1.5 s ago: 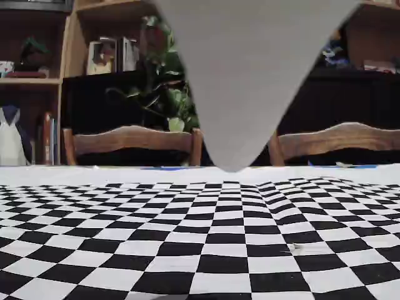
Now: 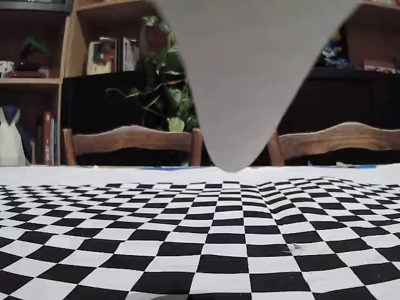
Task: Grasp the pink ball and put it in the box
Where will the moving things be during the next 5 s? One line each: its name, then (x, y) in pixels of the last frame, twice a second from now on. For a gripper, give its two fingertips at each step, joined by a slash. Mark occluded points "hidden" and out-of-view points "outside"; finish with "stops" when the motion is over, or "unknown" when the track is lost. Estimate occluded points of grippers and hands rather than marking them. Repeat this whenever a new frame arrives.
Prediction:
white robot gripper: (230, 166)/(232, 171) (230, 166)/(232, 171) (230, 166)/(232, 171) (230, 166)/(232, 171) (230, 166)/(232, 171) (230, 166)/(232, 171) (230, 164)/(232, 168) (229, 132)/(230, 136) (224, 10)/(224, 13) outside outside

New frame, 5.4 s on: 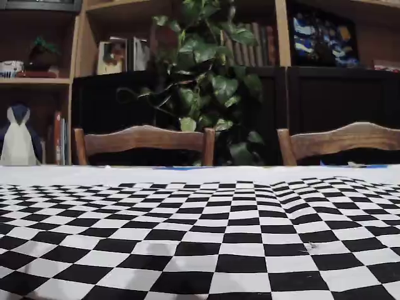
pink ball: hidden hidden hidden (141, 243) (185, 243) (212, 242) (209, 242) (194, 242) (179, 242) (171, 242) (168, 242)
white robot gripper: outside outside outside outside outside outside (99, 37)/(249, 37) (95, 64)/(250, 68) (91, 91)/(252, 98) (88, 117)/(254, 126) (86, 141)/(255, 151)

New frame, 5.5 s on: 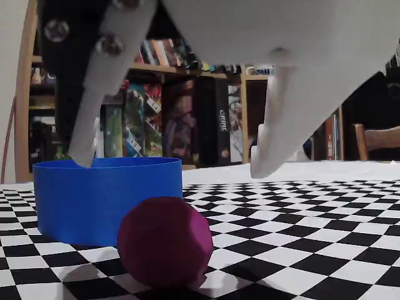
pink ball: (165, 242) (163, 243) (161, 243) (160, 243) (161, 243) (162, 243) (163, 242) (165, 242) (167, 242) (178, 241) (192, 240)
white robot gripper: (84, 166)/(256, 177) (85, 186)/(257, 197) (86, 206)/(257, 218) (88, 213)/(257, 224) (91, 210)/(256, 221) (94, 207)/(255, 218) (95, 214)/(254, 225) (96, 227)/(254, 238) (97, 240)/(254, 252) (113, 248)/(256, 258) (133, 256)/(257, 262)

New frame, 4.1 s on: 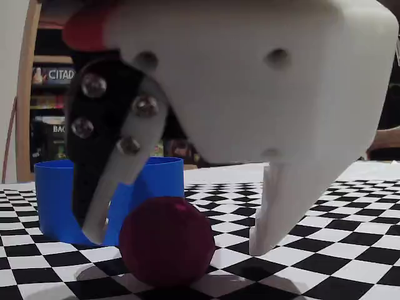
pink ball: (167, 242) (181, 241) (195, 240) (209, 239) (209, 198) (209, 156) (208, 124) (208, 97) (208, 84) (208, 71) (208, 64)
white robot gripper: (97, 242)/(254, 254) (117, 250)/(256, 259) (137, 257)/(257, 263) (157, 265)/(259, 267) (158, 224)/(256, 226) (160, 184)/(254, 185) (160, 152)/(253, 153) (161, 125)/(252, 125) (161, 112)/(250, 112) (162, 99)/(249, 99) (165, 91)/(247, 91)

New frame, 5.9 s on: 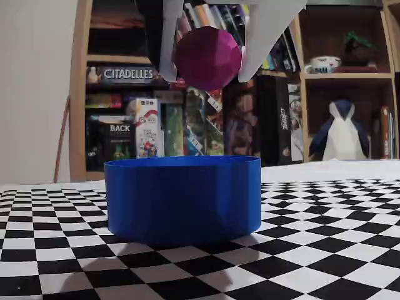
pink ball: (208, 59) (209, 76) (209, 90) (209, 102) (209, 108) (209, 114) (209, 119) hidden hidden hidden hidden
white robot gripper: (171, 81)/(242, 81) (174, 98)/(241, 98) (175, 111)/(241, 112) (176, 123)/(240, 124) (176, 128)/(239, 129) (177, 133)/(240, 134) (177, 138)/(241, 139) (156, 133)/(240, 137) (136, 127)/(239, 135) outside outside

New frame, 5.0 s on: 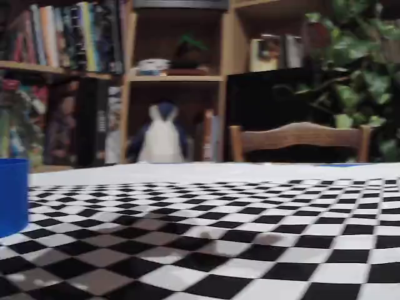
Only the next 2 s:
white robot gripper: outside outside (224, 90)/(225, 94) (224, 130)/(225, 135) (224, 181)/(226, 186)

